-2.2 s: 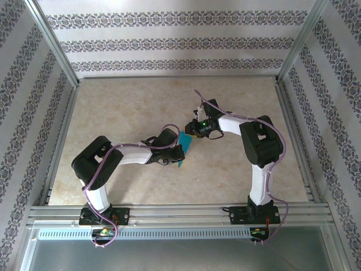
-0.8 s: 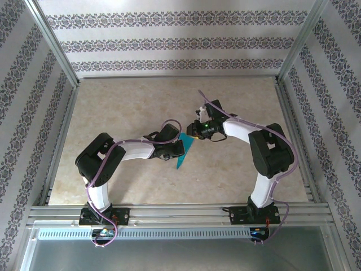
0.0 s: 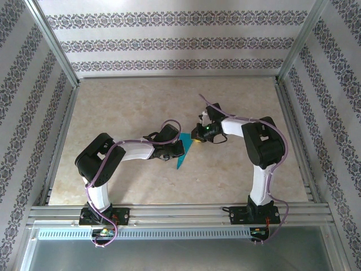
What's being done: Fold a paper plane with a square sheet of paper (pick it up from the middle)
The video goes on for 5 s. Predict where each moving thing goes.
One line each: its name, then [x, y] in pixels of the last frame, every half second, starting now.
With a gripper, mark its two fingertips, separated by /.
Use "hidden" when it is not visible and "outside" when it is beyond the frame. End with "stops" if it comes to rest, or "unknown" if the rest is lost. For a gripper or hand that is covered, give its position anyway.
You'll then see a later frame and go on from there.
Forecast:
blue folded paper plane: [184, 147] [184, 147] [184, 148] [184, 148] [184, 148] [180, 145] [168, 143] [169, 146] [175, 148] stops
robot's left gripper: [182, 153]/[182, 153] [182, 153]/[183, 153] [160, 134]/[169, 130] [140, 141]/[157, 134] [138, 142]/[155, 135] [138, 142]/[155, 135] [123, 137]/[139, 128] [135, 147]/[146, 139] [156, 151]/[164, 146] [169, 145]/[172, 143] [172, 144]/[172, 144]
robot's right gripper: [192, 138]/[193, 139] [202, 122]/[204, 123] [195, 133]/[203, 135] [184, 141]/[195, 144] [185, 145]/[192, 147] [190, 145]/[191, 145] [167, 133]/[168, 133] [177, 143]/[177, 144] [181, 145]/[181, 145] stops

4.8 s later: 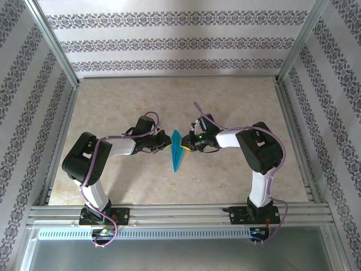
blue folded paper plane: [177, 149] [174, 145] [171, 141] [172, 143] [173, 144] [174, 145] stops
robot's left gripper: [172, 143]/[172, 143] [167, 143]/[167, 143] [160, 140]/[160, 140] [159, 145]/[159, 145] [159, 143]/[164, 141] [168, 151]/[173, 148] [165, 151]/[172, 149] [168, 153]/[174, 151] [172, 154]/[178, 151] [174, 154]/[181, 153] [172, 154]/[178, 153]

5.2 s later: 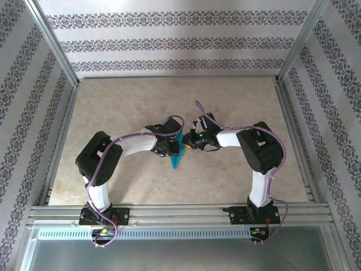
blue folded paper plane: [176, 147] [174, 147] [171, 134] [170, 122] [170, 120] [170, 119] [170, 118] stops
robot's left gripper: [173, 154]/[177, 154] [174, 154]/[175, 154] [166, 142]/[167, 142] [168, 124]/[168, 124] [165, 125]/[169, 125] [165, 124]/[170, 124] [165, 123]/[170, 124] [164, 122]/[171, 122] [155, 105]/[167, 105] [98, 126]/[120, 120] [89, 141]/[109, 135]
robot's right gripper: [182, 143]/[183, 143] [181, 142]/[183, 143] [195, 126]/[206, 131] [204, 125]/[220, 128] [204, 127]/[220, 130] [203, 127]/[219, 131] [203, 128]/[219, 132] [203, 128]/[219, 132] [207, 121]/[224, 125] [236, 116]/[257, 119] [243, 124]/[263, 127]

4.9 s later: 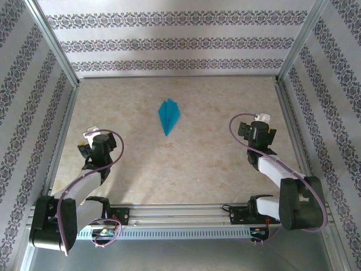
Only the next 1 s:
robot's left gripper: [85, 143]/[105, 135] [99, 132]/[119, 129] [103, 129]/[122, 127]
robot's right gripper: [247, 123]/[267, 128] [232, 123]/[251, 122] [232, 122]/[251, 121]

